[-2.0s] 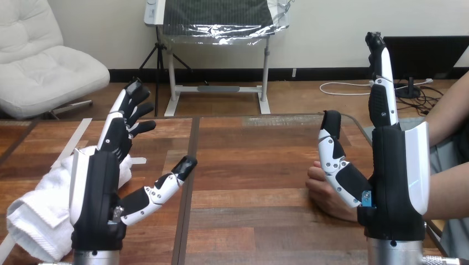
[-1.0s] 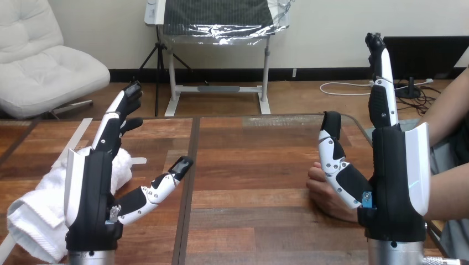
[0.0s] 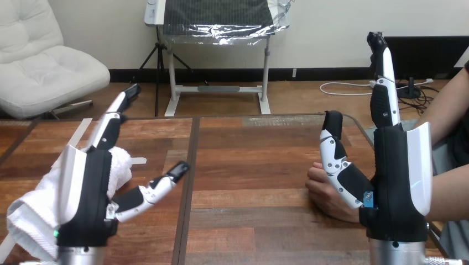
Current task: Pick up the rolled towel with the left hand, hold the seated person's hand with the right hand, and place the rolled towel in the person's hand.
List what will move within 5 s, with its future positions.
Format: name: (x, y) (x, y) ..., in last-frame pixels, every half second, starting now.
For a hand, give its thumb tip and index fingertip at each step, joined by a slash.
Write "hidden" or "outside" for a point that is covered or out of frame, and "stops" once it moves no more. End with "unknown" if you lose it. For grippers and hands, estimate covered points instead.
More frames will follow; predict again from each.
left robot hand: (185, 165)/(137, 87) (156, 167)/(113, 94) (128, 168)/(88, 98) (119, 162)/(80, 92) (116, 166)/(77, 100) (117, 181)/(78, 125) (123, 195)/(78, 150) (124, 192)/(78, 151) (121, 192)/(79, 153) (118, 193)/(79, 156) (115, 194)/(79, 159)
right robot hand: (333, 112)/(374, 33) (334, 114)/(374, 36) (333, 115)/(373, 37) (333, 115)/(373, 38) (333, 115)/(372, 39) (332, 117)/(371, 41) (335, 116)/(372, 41) (338, 114)/(375, 38) (338, 114)/(371, 39) (336, 114)/(366, 42) (335, 115)/(360, 44)

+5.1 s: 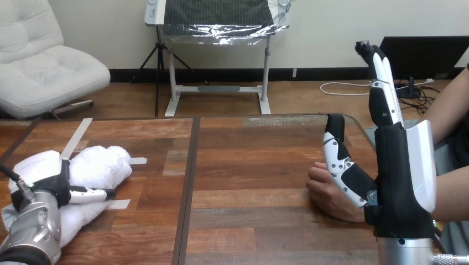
rolled white towel: (68, 196) (74, 196) (80, 196) (90, 196) (116, 193) (144, 187) (159, 181) (175, 174) (187, 173) (196, 173) (195, 170)
left robot hand: (114, 194)/(79, 160) (114, 196)/(83, 161) (114, 197)/(87, 162) (118, 197)/(93, 164) (138, 187)/(107, 165) (162, 178)/(130, 160) (177, 175)/(143, 154) (193, 173)/(156, 148) (204, 176)/(167, 148) (213, 180)/(175, 149) (214, 179)/(172, 146)
right robot hand: (335, 115)/(359, 45) (337, 115)/(354, 49) (339, 115)/(349, 53) (340, 115)/(344, 57) (340, 113)/(340, 58) (341, 113)/(340, 58) (338, 118)/(339, 60) (335, 123)/(338, 62) (345, 153)/(349, 89) (359, 186)/(365, 117) (380, 201)/(385, 130)

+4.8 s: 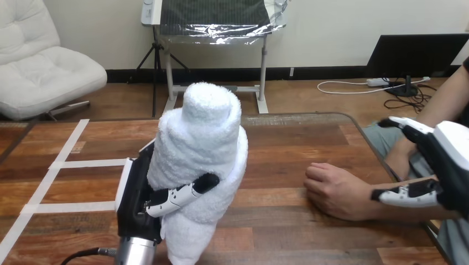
rolled white towel: (198, 170) (191, 171) (191, 174) (191, 175) (189, 175) (188, 174) (187, 175) (192, 176) (197, 177) stops
left robot hand: (216, 179)/(175, 145) (210, 179)/(167, 146) (210, 181)/(168, 148) (210, 183)/(167, 150) (208, 183)/(166, 150) (206, 182)/(164, 150) (206, 182)/(164, 150) (211, 182)/(170, 149) (215, 182)/(175, 149) stops
right robot hand: (373, 195)/(380, 123) (391, 211)/(394, 141) (399, 219)/(395, 153) (407, 226)/(396, 165) (409, 232)/(393, 173) (408, 235)/(390, 178) (407, 237)/(388, 182) (409, 236)/(390, 181) (412, 239)/(393, 183) (411, 240)/(395, 184) (409, 236)/(397, 184)

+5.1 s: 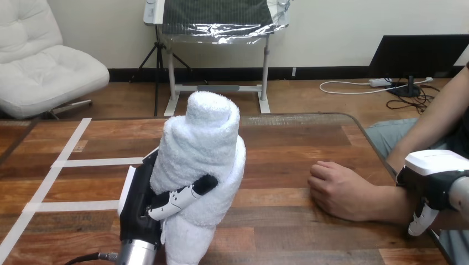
rolled white towel: (198, 176) (201, 179) (204, 182) (209, 183) (215, 179) (222, 176) (231, 173) (244, 171) (257, 167) (269, 165) (280, 162)
left robot hand: (215, 179)/(176, 148) (217, 178)/(180, 149) (220, 178)/(186, 152) (225, 177)/(192, 153) (232, 173)/(199, 150) (239, 168)/(206, 147) (248, 166)/(215, 144) (261, 164)/(229, 141) (274, 160)/(242, 138) (286, 158)/(253, 137) (298, 155)/(264, 135)
right robot hand: (409, 235)/(397, 184) (403, 232)/(396, 184) (400, 229)/(395, 183) (397, 225)/(394, 180) (394, 217)/(391, 173) (390, 209)/(388, 167) (388, 205)/(386, 163) (386, 201)/(385, 160) (384, 198)/(385, 157) (384, 195)/(385, 154) (383, 192)/(385, 151)
person's hand: (320, 165)/(311, 173) (318, 165)/(310, 173) (316, 167)/(307, 174) (310, 165)/(299, 173) (303, 157)/(288, 165) (295, 148)/(276, 158) (293, 142)/(275, 153) (294, 138)/(276, 145) (296, 134)/(277, 137) (299, 130)/(279, 129) (301, 125)/(282, 121)

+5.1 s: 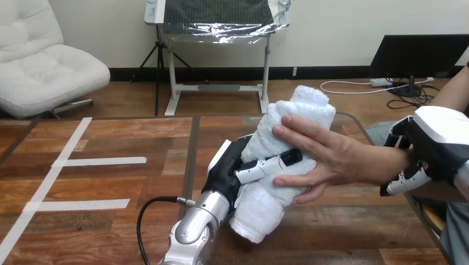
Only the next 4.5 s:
rolled white towel: (282, 162) (283, 162) (284, 163) (284, 163) (286, 163) (291, 166) (296, 169) stops
left robot hand: (300, 154)/(266, 135) (301, 155)/(267, 135) (302, 155)/(268, 135) (302, 155)/(268, 135) (304, 154)/(270, 136) (307, 155)/(275, 138) (310, 157)/(279, 140) (311, 158)/(279, 141) (309, 157)/(277, 137) (297, 158)/(272, 130)
right robot hand: (383, 191)/(385, 151) (383, 191)/(386, 150) (384, 191)/(386, 150) (384, 191)/(386, 150) (383, 191)/(383, 146) (383, 194)/(377, 137) (381, 197)/(372, 132) (378, 200)/(368, 131) (373, 201)/(364, 130) (360, 199)/(353, 127)
person's hand: (302, 124)/(282, 119) (303, 125)/(283, 119) (303, 126)/(284, 120) (304, 126)/(284, 120) (305, 125)/(286, 118) (309, 125)/(289, 118) (312, 127)/(292, 120) stops

